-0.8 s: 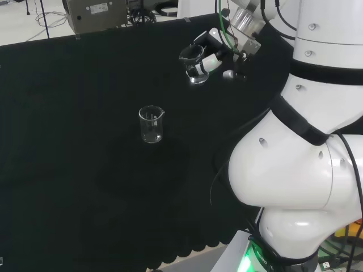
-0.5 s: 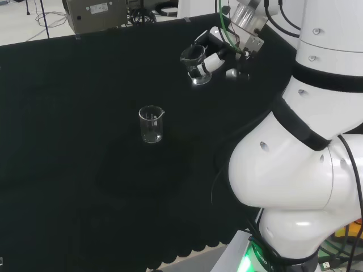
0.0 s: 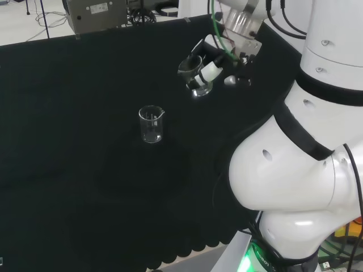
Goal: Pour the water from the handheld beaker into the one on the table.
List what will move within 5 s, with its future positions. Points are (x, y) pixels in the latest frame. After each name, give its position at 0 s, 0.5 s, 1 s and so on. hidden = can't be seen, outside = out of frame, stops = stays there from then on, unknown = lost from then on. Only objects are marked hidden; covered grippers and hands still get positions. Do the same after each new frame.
clear glass beaker: (196, 76) (190, 90) (184, 99) (179, 101) (176, 100) (174, 100) (173, 99) (172, 99) stops
robot's hand: (186, 76) (182, 95) (173, 104) (170, 106) (168, 106) (165, 105) stops

